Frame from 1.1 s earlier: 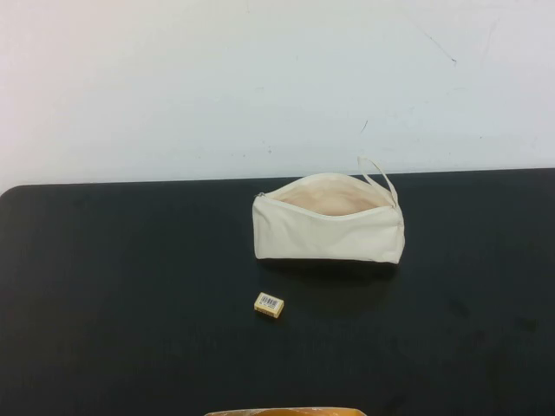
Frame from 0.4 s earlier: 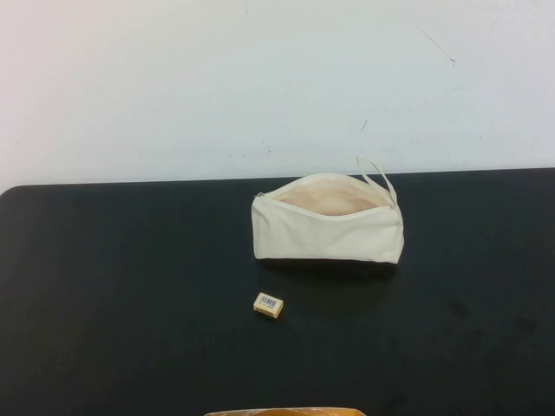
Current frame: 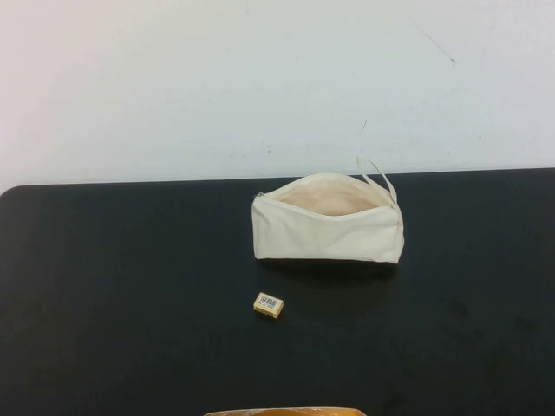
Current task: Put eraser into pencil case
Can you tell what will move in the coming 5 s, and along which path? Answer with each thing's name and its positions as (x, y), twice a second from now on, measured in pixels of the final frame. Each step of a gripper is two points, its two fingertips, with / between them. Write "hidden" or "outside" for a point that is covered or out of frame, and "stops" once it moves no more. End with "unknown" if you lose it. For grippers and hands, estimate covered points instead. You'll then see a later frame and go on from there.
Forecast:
robot's left gripper: outside outside outside outside outside (43, 341)/(43, 341) (184, 286)/(184, 286) (256, 288)/(293, 305) (264, 299)/(295, 315) (272, 302)/(292, 312) (338, 141)/(360, 150)

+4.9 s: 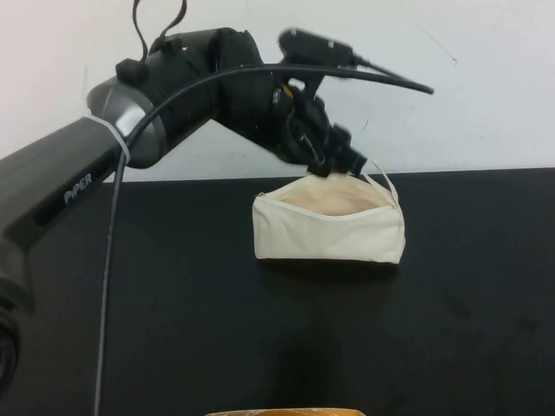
robot's left gripper: (336, 154)/(357, 163) (326, 161)/(363, 177) (270, 27)/(274, 29) outside outside (26, 348)/(27, 348) outside outside outside stops

